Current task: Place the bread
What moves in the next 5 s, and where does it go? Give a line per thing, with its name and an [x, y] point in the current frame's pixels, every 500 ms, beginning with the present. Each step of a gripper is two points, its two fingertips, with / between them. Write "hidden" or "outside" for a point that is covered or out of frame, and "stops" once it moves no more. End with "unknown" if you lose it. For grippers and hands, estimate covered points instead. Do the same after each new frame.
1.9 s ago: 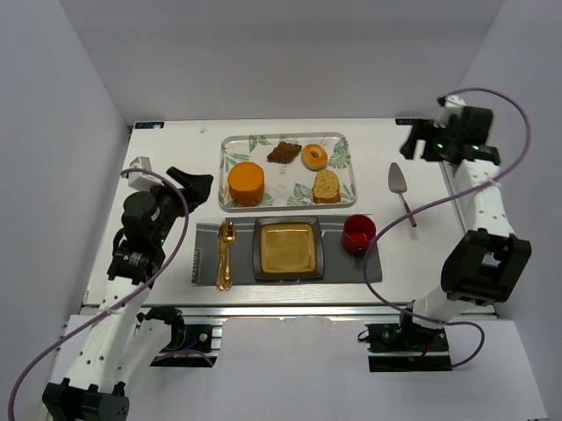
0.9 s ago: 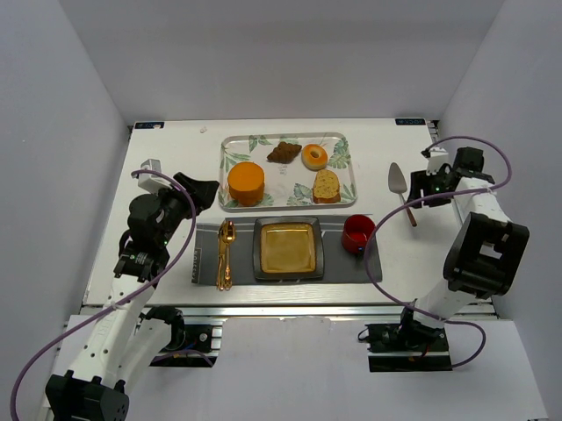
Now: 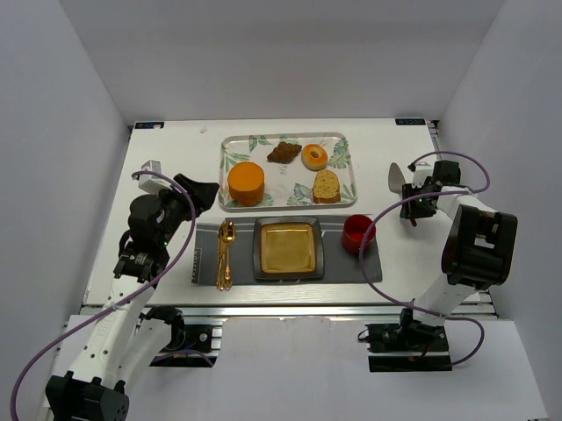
metal cake server with wooden handle: [401, 192] [401, 192] [401, 192] [401, 192] [401, 192] [402, 192] [402, 191] [392, 169] [338, 143] [306, 169] [301, 186]
robot's right gripper: [401, 215]/[411, 214] [402, 212]/[412, 212] [401, 216]/[409, 216] [402, 213]/[409, 213] [402, 214]/[408, 214] [402, 214]/[409, 214] [405, 212]/[408, 212] [407, 193]/[410, 193] [347, 157]/[350, 155] [329, 176]/[331, 173] [325, 189]/[326, 186]

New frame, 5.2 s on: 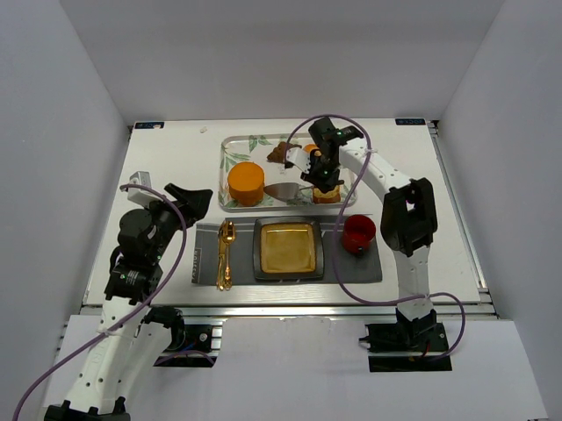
round orange bread: [246, 183] [243, 184] [237, 183] [234, 182] [232, 181] [232, 180] [234, 181] [238, 183] [244, 187] [249, 192] [257, 212]
metal cake server with wooden handle: [299, 189] [291, 193] [279, 191] [273, 189] [268, 188] [265, 189] [263, 192] [264, 196] [271, 199] [275, 204] [284, 221]
robot's right gripper: [323, 192]/[323, 189] [315, 196]/[316, 193] [306, 195]/[307, 192] [299, 191]/[300, 188] [289, 191]/[290, 188] [287, 194]/[288, 191] [282, 195]/[283, 192] [286, 202]/[287, 199] [290, 197]/[291, 194] [298, 201]/[298, 198] [313, 226]/[314, 223]

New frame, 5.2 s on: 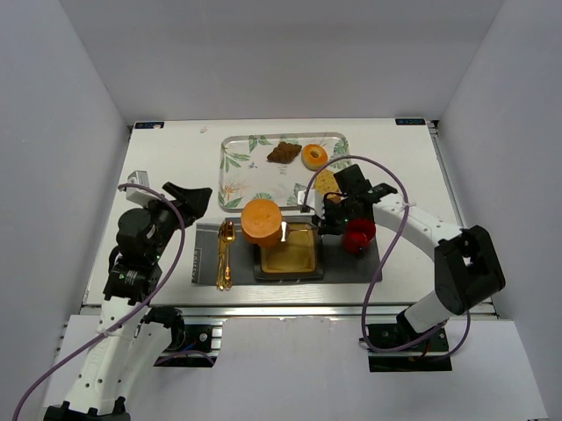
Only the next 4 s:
round orange bread: [262, 223] [274, 231] [277, 231] stops
metal cake server with wooden handle: [288, 231] [302, 233] [309, 223] [316, 208] [343, 195] [388, 196] [415, 197] stops
robot's right gripper: [318, 233]/[318, 229] [330, 234]/[330, 230] [335, 225]/[335, 221] [341, 210]/[341, 206] [368, 181]/[370, 178] [419, 214]/[422, 213] [414, 221]/[421, 221] [415, 197]/[442, 195] unknown

